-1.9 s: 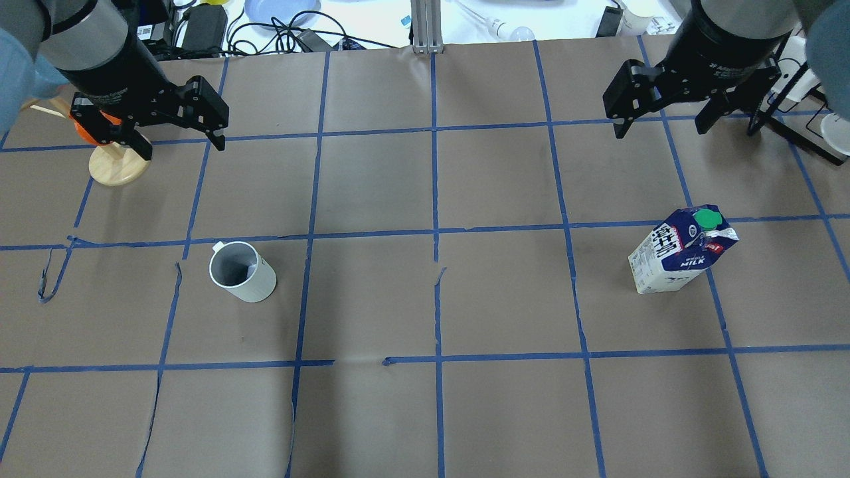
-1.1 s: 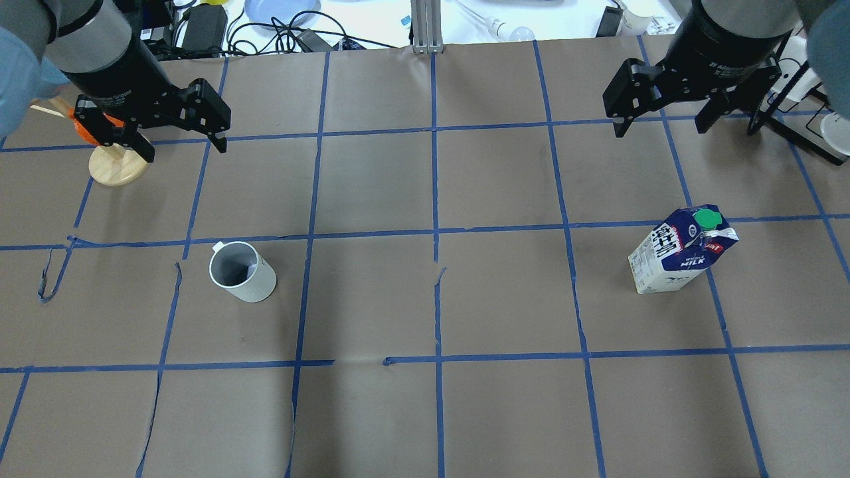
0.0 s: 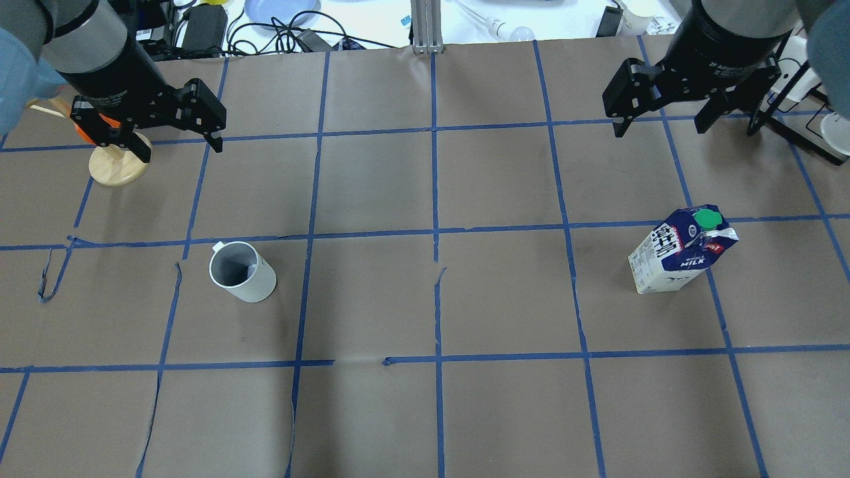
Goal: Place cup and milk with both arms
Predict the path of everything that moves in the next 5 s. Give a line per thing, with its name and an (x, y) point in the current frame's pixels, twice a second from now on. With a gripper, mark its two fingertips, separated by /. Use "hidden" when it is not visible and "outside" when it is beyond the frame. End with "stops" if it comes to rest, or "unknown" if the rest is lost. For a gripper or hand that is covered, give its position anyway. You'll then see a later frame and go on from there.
white mug: (243, 271) (243, 271) (243, 271) (243, 271) (243, 271) (243, 271) (246, 267) (251, 263) (249, 220) (259, 170) (311, 137)
robot's left gripper: (151, 158)/(218, 148) (160, 168)/(224, 158) (147, 195)/(208, 181) (156, 241)/(212, 224) (181, 271)/(232, 255) (189, 278)/(239, 262) (197, 278)/(242, 263) (226, 273)/(232, 270) (226, 235)/(228, 234) (244, 170)/(246, 168) (307, 147)/(309, 145)
robot's right gripper: (620, 130)/(695, 127) (618, 124)/(693, 122) (611, 139)/(680, 136) (612, 140)/(681, 137) (617, 111)/(689, 108) (614, 90)/(686, 87) (604, 87)/(676, 85) stops

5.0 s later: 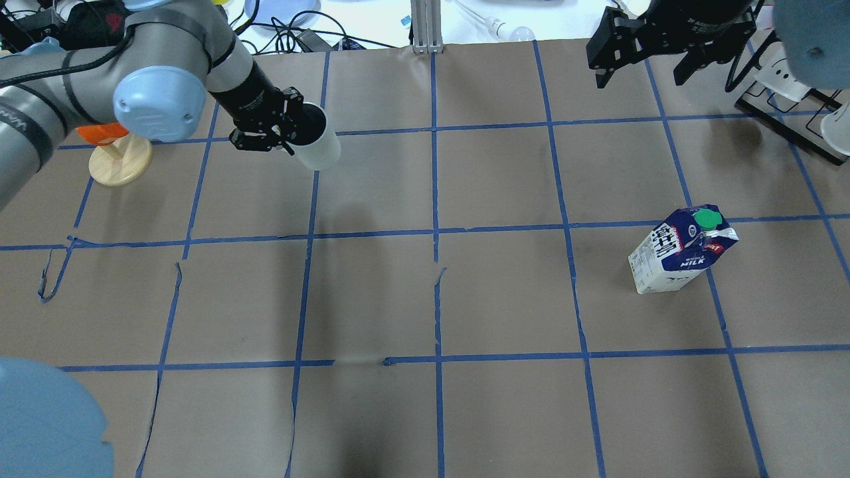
white mug: (312, 137) (392, 129) (426, 141) (428, 149) (428, 155) stops
robot's left gripper: (308, 146)/(310, 145) (373, 141)/(375, 139) (409, 154)/(411, 152) (415, 160)/(417, 159) (412, 169)/(414, 166) (408, 172)/(424, 154) (353, 146)/(391, 117) (257, 124)/(309, 105) (197, 113)/(257, 101) (189, 132)/(250, 120) (195, 133)/(255, 120)
robot's right gripper: (602, 81)/(674, 79) (602, 82)/(674, 80) (602, 82)/(673, 81) (601, 84)/(672, 82) (597, 95)/(665, 93) (621, 141)/(682, 134) (662, 172)/(719, 163) (672, 207)/(725, 197) (665, 228)/(716, 218) (678, 232)/(713, 225) (687, 228)/(711, 223)

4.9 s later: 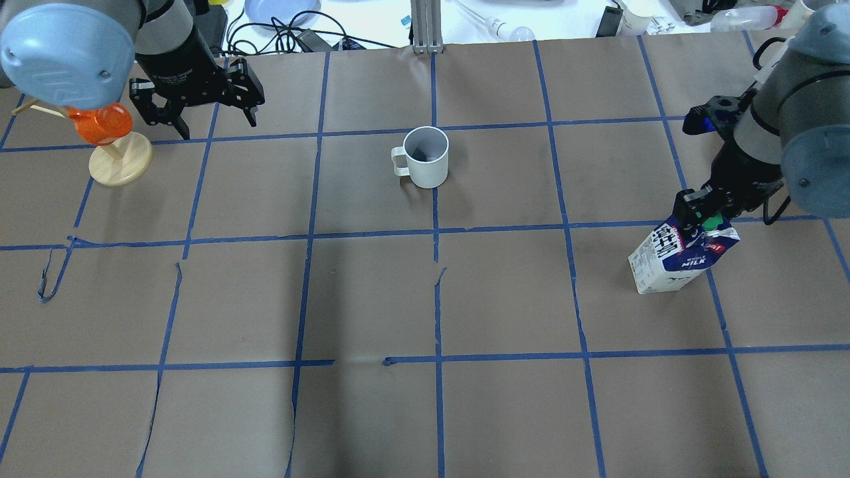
blue and white milk carton: (680, 250) (670, 215) (572, 159) (510, 131) stops
robot's left gripper: (191, 134)/(251, 121) (200, 145)/(261, 131) (193, 160)/(255, 148) (186, 162)/(249, 149) (187, 163)/(249, 151) (187, 163)/(249, 151) (184, 162)/(247, 150) (176, 158)/(240, 148) stops
robot's right gripper: (687, 231)/(711, 225) (678, 198)/(702, 194) (576, 125)/(601, 123) (496, 95)/(521, 94) (482, 90)/(507, 90) (482, 90)/(510, 89) (501, 91)/(538, 90) (534, 131)/(577, 126) (551, 144)/(616, 135) (556, 142)/(620, 133) (562, 134)/(627, 124)

